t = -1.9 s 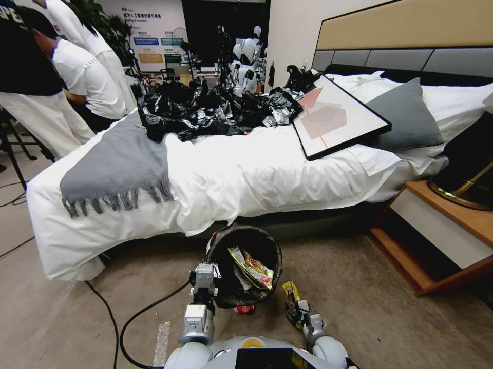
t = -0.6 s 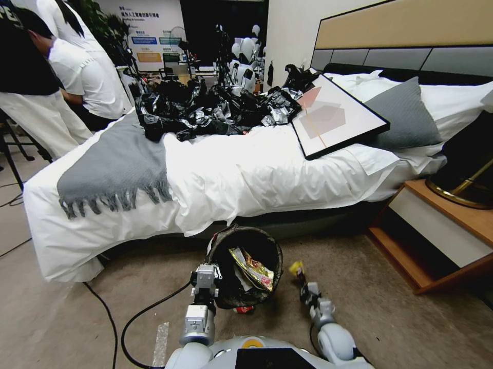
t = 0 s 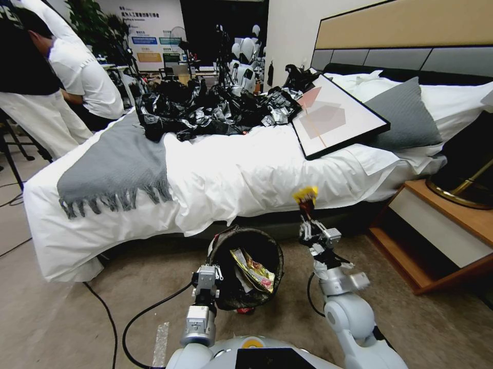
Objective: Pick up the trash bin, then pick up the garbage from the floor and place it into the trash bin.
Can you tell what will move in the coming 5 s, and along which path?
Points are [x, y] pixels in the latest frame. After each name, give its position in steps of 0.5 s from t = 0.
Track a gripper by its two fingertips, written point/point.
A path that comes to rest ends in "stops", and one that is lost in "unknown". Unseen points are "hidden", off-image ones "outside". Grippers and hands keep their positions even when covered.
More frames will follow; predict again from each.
yellow and brown snack wrapper: [307, 205] [243, 241] [233, 254] [238, 254] [242, 254] [244, 255] [243, 258] [245, 262] stops
robot's right gripper: [296, 204]/[296, 204] [239, 244]/[239, 244] [230, 256]/[230, 256] [234, 253]/[234, 254] [242, 249]/[239, 251] [249, 246]/[235, 257] [251, 240]/[229, 259] [261, 221]/[233, 240] [300, 199]/[265, 213] [353, 194]/[312, 200] [345, 229]/[311, 229]

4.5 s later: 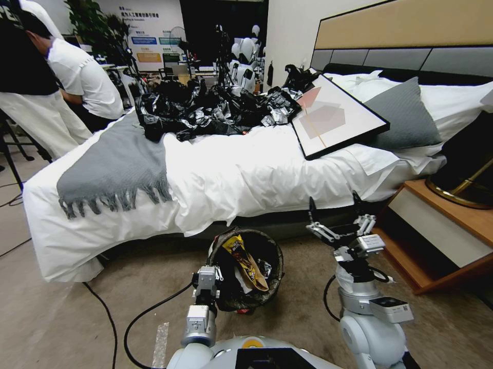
red and white paper carton: [244, 304] [247, 305] [250, 305] [258, 306] [275, 309] [291, 312] [300, 314] stops
robot's right gripper: [353, 194]/[312, 200] [345, 229]/[311, 229] [345, 225]/[311, 224] [347, 222]/[313, 222] [349, 218]/[315, 218] [347, 217]/[314, 217] [339, 226]/[308, 226] [318, 263]/[294, 265] [317, 296]/[295, 301] [314, 306]/[293, 311] [305, 303]/[285, 308]

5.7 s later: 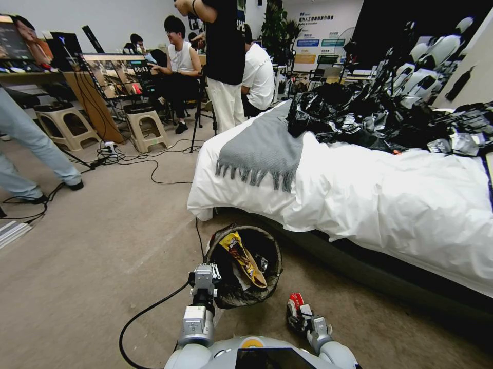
red and white paper carton: [300, 314] [298, 311] [298, 300] [297, 253] [278, 231] [254, 243] [249, 260] [254, 257] [255, 256] [258, 257] [260, 258]
robot's right gripper: [302, 308]/[287, 312] [296, 306]/[293, 307] [297, 299]/[297, 299] [295, 248]/[295, 248] [272, 216]/[272, 216] [244, 254]/[244, 254] [247, 262]/[246, 262] [251, 259]/[251, 259] [257, 252]/[246, 263] [265, 249]/[244, 269] [265, 246]/[244, 267]

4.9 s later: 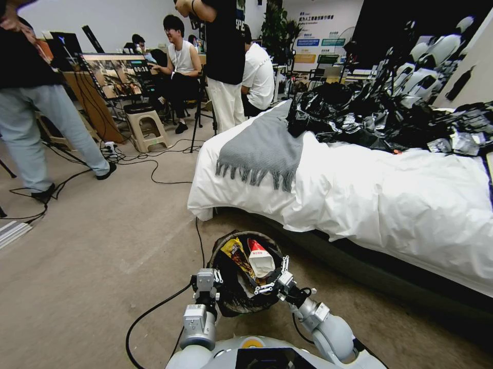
robot's right gripper: [265, 248]/[244, 269] [270, 232]/[245, 255] [314, 213]/[280, 223] [332, 228]/[299, 229] stops

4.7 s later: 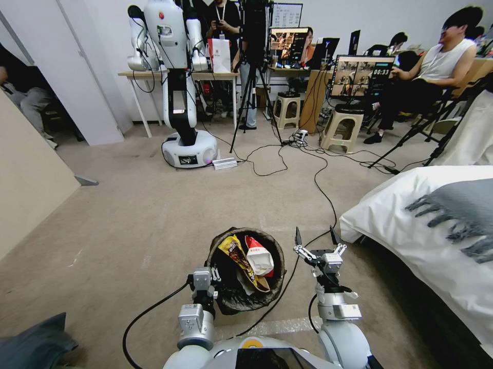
trash bin with black liner: [246, 271] [237, 272] [229, 273] [220, 274] [221, 276] [220, 276] [213, 268] stops
yellow and brown snack wrapper: [243, 263] [235, 264] [226, 264] [217, 265] [217, 268] [215, 268] [208, 260] stops
red and white paper carton: [259, 256] [249, 257] [240, 259] [230, 260] [230, 262] [228, 261] [219, 255] [216, 257] stops
robot's left gripper: [213, 256]/[213, 256] [207, 256]/[208, 256] [193, 257]/[193, 257] [191, 267]/[191, 267] [193, 276]/[194, 276] [192, 279]/[199, 277] [186, 282]/[206, 273] [185, 275]/[207, 267] [179, 255]/[204, 250] [177, 243]/[206, 243] [172, 244]/[204, 243]

